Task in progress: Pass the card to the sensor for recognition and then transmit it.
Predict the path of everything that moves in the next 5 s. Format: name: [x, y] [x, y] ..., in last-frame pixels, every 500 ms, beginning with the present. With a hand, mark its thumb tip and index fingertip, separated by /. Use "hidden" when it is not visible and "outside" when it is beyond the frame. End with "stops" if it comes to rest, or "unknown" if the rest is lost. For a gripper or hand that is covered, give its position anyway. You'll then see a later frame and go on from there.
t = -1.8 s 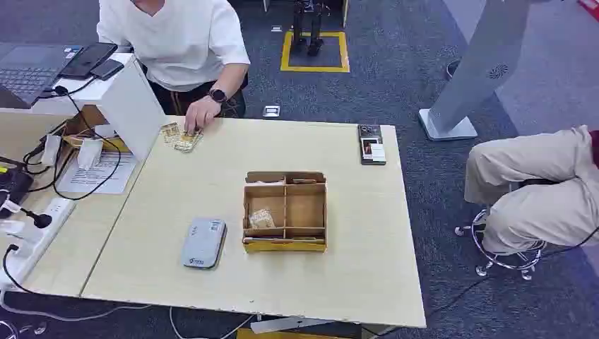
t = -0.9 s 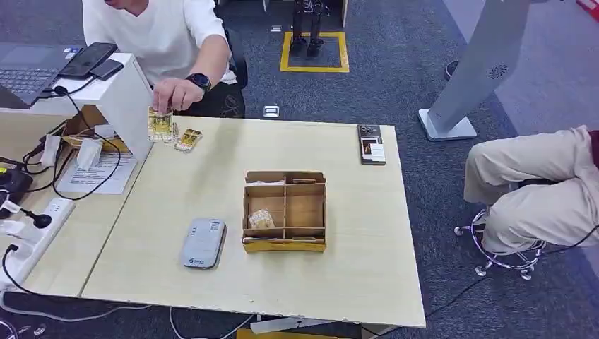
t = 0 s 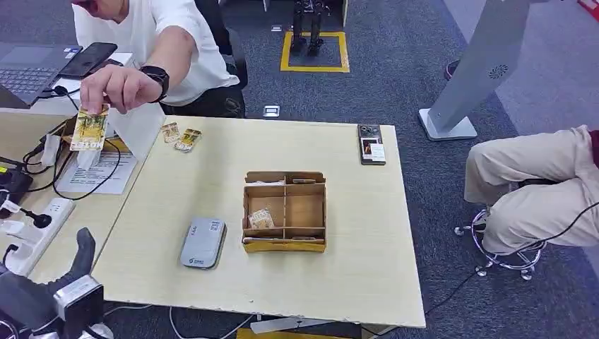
yellow printed card: [90, 128] [95, 175] [109, 199] [110, 176] [112, 154] [114, 132] [178, 161] [208, 179] [187, 181] [166, 183] [147, 183]
robot hand: [84, 230]/[0, 220] [133, 218]/[75, 183] [112, 217]/[21, 180] [107, 215]/[14, 193] [102, 213]/[7, 207] [97, 211]/[0, 220] [142, 214]/[70, 195] [168, 213]/[112, 176] [165, 205]/[111, 167] [163, 198]/[109, 158] [153, 190]/[107, 156]
human hand with wristwatch on the right: [86, 104]/[95, 113] [91, 153]/[99, 163] [106, 174]/[114, 186] [109, 152]/[118, 165] [111, 130]/[121, 144] [114, 109]/[124, 123] [183, 152]/[191, 162] [214, 176]/[220, 185] [189, 173]/[196, 182] [164, 169]/[171, 178] [146, 147]/[151, 152]

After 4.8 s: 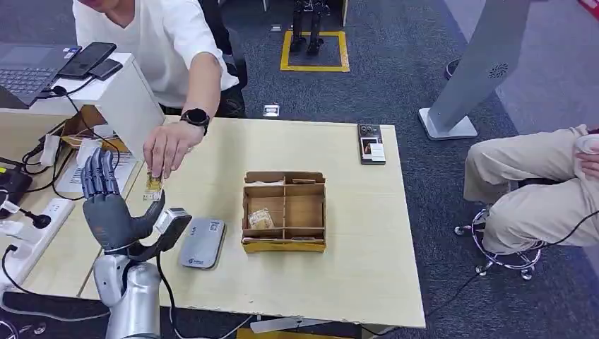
yellow printed card: [153, 184] [137, 180] [121, 175] [125, 185] [143, 205] [162, 216] [181, 225] [193, 228] [198, 226] [199, 222] [195, 214]
white handheld controller: [591, 145] [593, 148] [595, 151] [593, 161] [587, 176] [582, 179] [577, 180] [574, 180] [572, 179] [572, 177] hidden
robot hand: [161, 193]/[109, 153] [142, 186]/[103, 160] [124, 179]/[98, 168] [127, 188]/[113, 182] [146, 208]/[141, 201] [164, 219]/[163, 211] [181, 229]/[184, 219] [192, 232]/[196, 223] [197, 232]/[201, 222] [199, 225]/[202, 216] [199, 215]/[198, 207]
human hand with wristwatch on the right: [149, 167]/[156, 176] [142, 117]/[143, 116] [136, 68]/[131, 56] [124, 47]/[118, 38] [109, 45]/[105, 48] [105, 44]/[101, 48] stops
seated operator's hand: [594, 139]/[576, 155] outside outside outside [593, 175]/[581, 191] [589, 175]/[577, 190] [583, 174]/[571, 190] [579, 175]/[567, 188] [576, 174]/[563, 184] [576, 171]/[563, 182] outside

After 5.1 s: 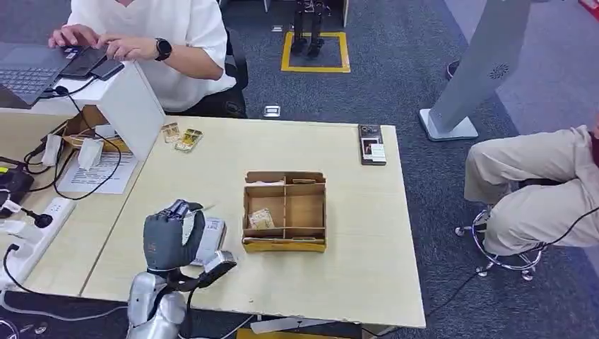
yellow printed card: [195, 213] [183, 163] [181, 137] [180, 132] [180, 133] [176, 133] [169, 132] [167, 133] stops
white handheld controller: hidden [567, 93] [546, 102] [533, 111] [543, 110] hidden hidden hidden hidden hidden hidden
robot hand: [199, 214]/[197, 205] [185, 168]/[175, 163] [184, 144]/[167, 138] [181, 140]/[167, 130] [180, 142]/[168, 128] [183, 151]/[152, 131] [188, 163]/[124, 138] [185, 181]/[115, 156] [182, 199]/[107, 175] [209, 221]/[137, 180] [230, 230]/[158, 181]
human hand with wristwatch on the right: [105, 45]/[96, 45] [107, 44]/[96, 41] [152, 69]/[149, 70] [186, 110]/[187, 115] [192, 128]/[191, 135] [182, 127]/[185, 134] [164, 125]/[169, 129] [171, 121]/[178, 127] [179, 117]/[186, 125] [184, 132]/[194, 139] [181, 127]/[185, 136]
human hand on the left: [98, 39]/[93, 43] [96, 39]/[85, 49] [108, 30]/[100, 41] outside outside outside outside outside outside outside outside
seated operator's hand: outside [577, 85]/[549, 94] [554, 93]/[530, 104] [540, 102]/[516, 114] [552, 102]/[526, 113] outside outside outside outside outside outside

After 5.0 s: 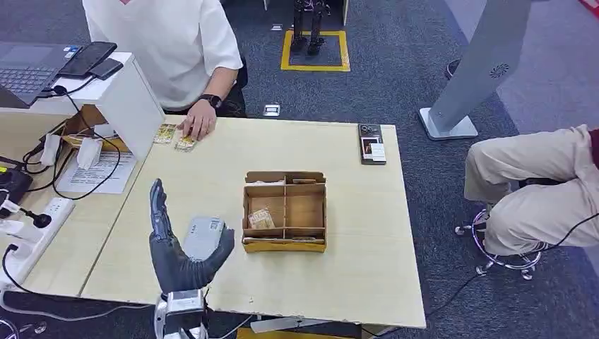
robot hand: [230, 230]/[158, 181] [256, 247]/[213, 205] [282, 264]/[268, 230] [299, 274]/[308, 242] [288, 267]/[294, 223] [284, 268]/[290, 221] [279, 267]/[288, 222] [272, 264]/[284, 221] [268, 262]/[280, 219] [263, 259]/[276, 216] [259, 256]/[272, 215]

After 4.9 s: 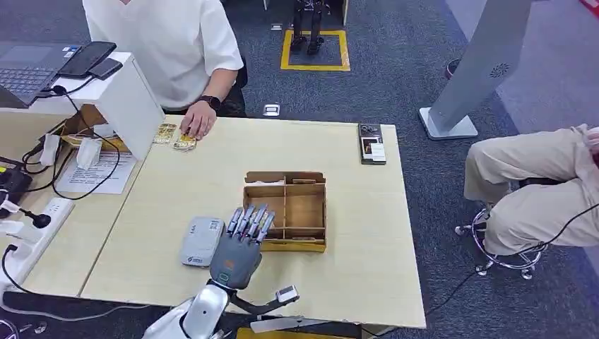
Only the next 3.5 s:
yellow printed card: [263, 239] [263, 239] [263, 239] [263, 239] [263, 242] [246, 229] [228, 216] [218, 208]
robot hand: [259, 257]/[272, 214] [259, 256]/[271, 216] [259, 255]/[270, 218] [258, 253]/[267, 223] [255, 247]/[259, 237] [236, 235]/[235, 225] [218, 222]/[212, 213] [207, 214]/[197, 206]
human hand with wristwatch on the right: [182, 127]/[184, 134] [181, 126]/[184, 133] [180, 125]/[184, 133] [173, 111]/[175, 116] [140, 45]/[131, 37] [128, 44]/[118, 38] [116, 44]/[106, 40] [109, 43]/[98, 41]
human hand on the left: outside outside outside outside [112, 38]/[104, 43] [106, 38]/[97, 43] [100, 38]/[90, 43] [96, 38]/[86, 43]
seated operator's hand: [598, 131]/[589, 140] [597, 133]/[585, 141] [597, 135]/[581, 142] [595, 137]/[577, 144] [592, 140]/[572, 147] outside outside outside

